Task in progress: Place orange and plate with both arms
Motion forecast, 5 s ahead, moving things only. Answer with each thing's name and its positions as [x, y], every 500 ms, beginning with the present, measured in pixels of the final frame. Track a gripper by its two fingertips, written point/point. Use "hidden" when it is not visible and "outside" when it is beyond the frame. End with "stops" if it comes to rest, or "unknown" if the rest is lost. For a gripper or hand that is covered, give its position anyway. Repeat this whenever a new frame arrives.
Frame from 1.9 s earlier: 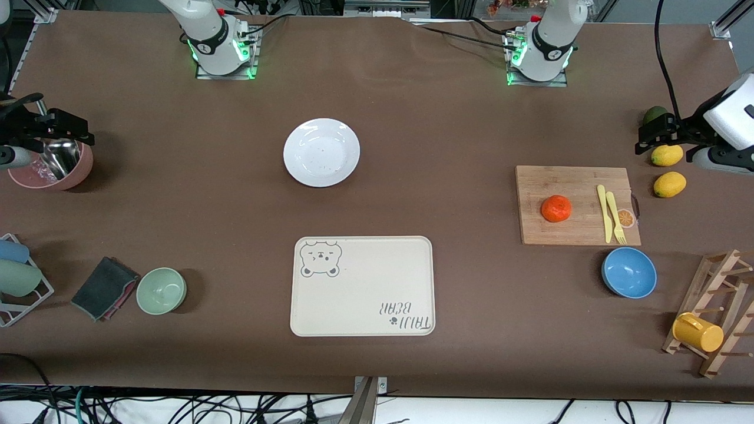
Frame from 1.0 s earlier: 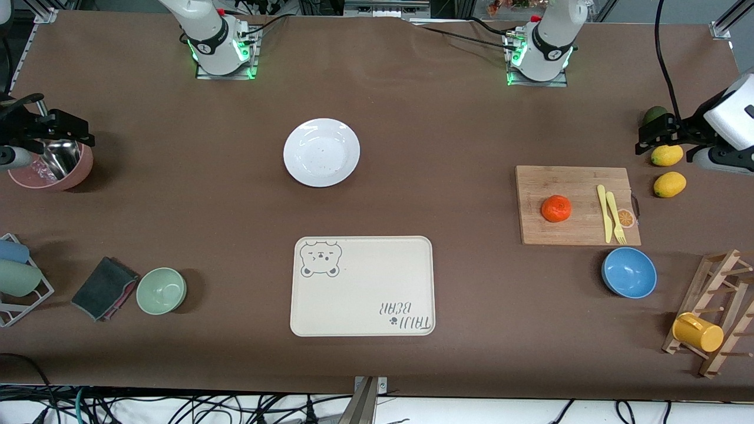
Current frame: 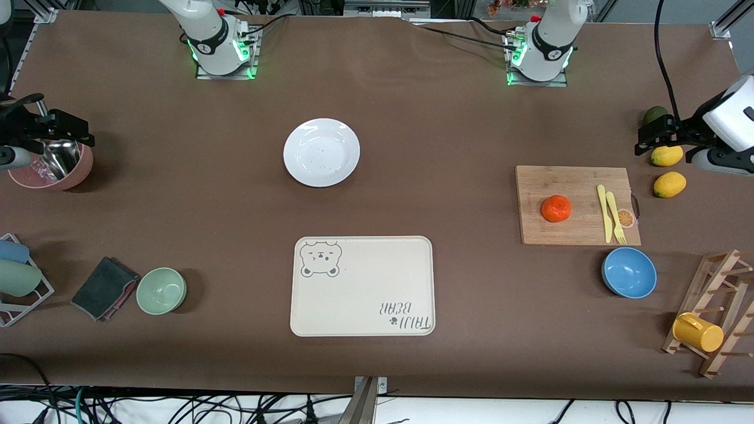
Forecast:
orange: [556, 208] [556, 208] [556, 208] [556, 208] [556, 209] [552, 211] [535, 214] [444, 182] [353, 150] [325, 142] [322, 141]
robot's left gripper: [638, 150]/[685, 157] [634, 153]/[681, 160] [577, 202]/[613, 209] [556, 206]/[588, 213] [545, 202]/[575, 207] [544, 204]/[566, 207] [523, 212]/[547, 214] [428, 191]/[452, 188] [334, 148]/[356, 142] [310, 139]/[330, 133] [338, 163]/[367, 149]

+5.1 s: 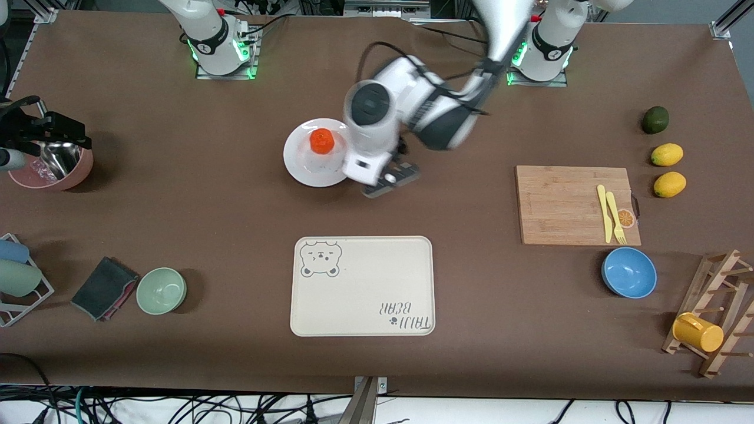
robot's left gripper: [360, 173]/[392, 159] [478, 229]/[514, 220] [587, 247]/[625, 246] [636, 232]/[680, 230] [634, 181]/[680, 180] [632, 159]/[678, 159] [636, 153]/[683, 154] [630, 154]/[677, 155] [612, 157]/[658, 160] stops
robot's right gripper: [41, 151]/[87, 144] [49, 163]/[94, 157] [75, 177]/[115, 171] [120, 190]/[154, 181] [218, 197]/[244, 190] [264, 184]/[286, 179] [274, 181]/[291, 172] [278, 165]/[293, 155] [284, 158]/[295, 151] [291, 156]/[297, 152] [295, 157]/[297, 155]

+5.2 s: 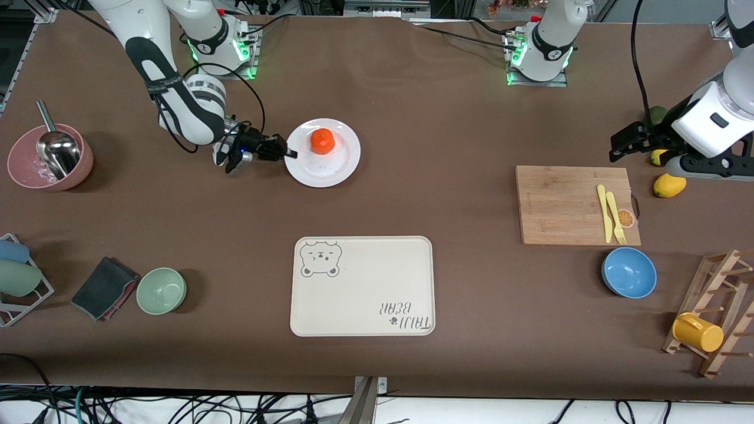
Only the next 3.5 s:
orange: [323, 141] [325, 155] [333, 197] [338, 223] [342, 247] [344, 258] stops
white plate: [323, 153] [323, 167] [328, 210] [333, 236] [338, 261] [340, 272] stops
robot's right gripper: [296, 156]/[297, 155] [296, 166]/[297, 166] [298, 203]/[298, 203] [302, 251]/[302, 251] [313, 263]/[314, 263] [290, 270]/[298, 268] [199, 240]/[218, 227] [104, 182]/[141, 175]

